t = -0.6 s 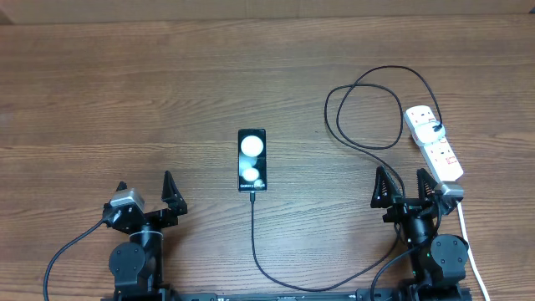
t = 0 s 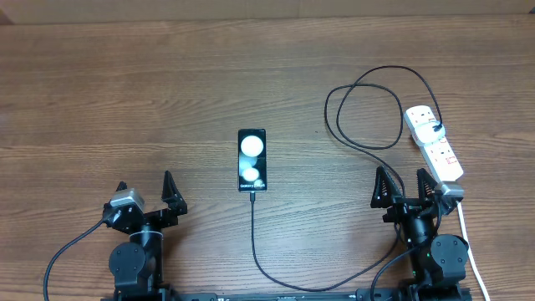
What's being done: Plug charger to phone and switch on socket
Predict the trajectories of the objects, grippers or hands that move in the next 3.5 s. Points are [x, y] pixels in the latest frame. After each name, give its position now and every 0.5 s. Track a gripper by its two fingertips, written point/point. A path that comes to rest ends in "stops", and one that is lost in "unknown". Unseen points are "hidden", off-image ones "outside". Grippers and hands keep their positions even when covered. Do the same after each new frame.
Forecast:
robot's right gripper: [382, 169]/[419, 170] [383, 168]/[420, 170] [396, 166]/[434, 172] stops

